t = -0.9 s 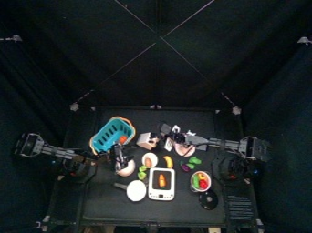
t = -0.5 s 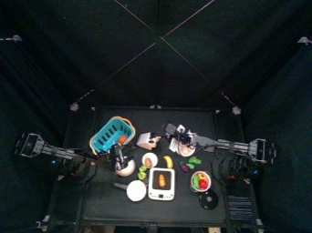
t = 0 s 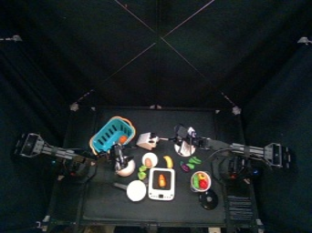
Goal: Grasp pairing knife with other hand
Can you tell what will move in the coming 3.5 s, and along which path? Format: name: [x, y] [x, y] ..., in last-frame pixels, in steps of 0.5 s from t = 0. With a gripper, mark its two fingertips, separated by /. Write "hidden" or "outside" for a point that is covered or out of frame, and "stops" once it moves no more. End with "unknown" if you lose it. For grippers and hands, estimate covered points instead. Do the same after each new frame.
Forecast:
paring knife: [164, 139] [167, 149] [171, 158] [169, 162] [168, 166] [166, 167] [161, 168] [158, 169]
robot's left gripper: [135, 148]/[137, 159] [136, 149]/[137, 160] [142, 158]/[142, 169] [150, 167]/[150, 179] [154, 165]/[155, 176] [155, 167]/[156, 174] [154, 167]/[154, 172] [153, 166]/[154, 171]
robot's right gripper: [172, 143]/[173, 140] [180, 153]/[180, 149] [180, 162]/[180, 158] [178, 168]/[177, 165] [176, 168]/[175, 165] [175, 168]/[175, 165] [172, 169]/[172, 166] [171, 170]/[171, 167]

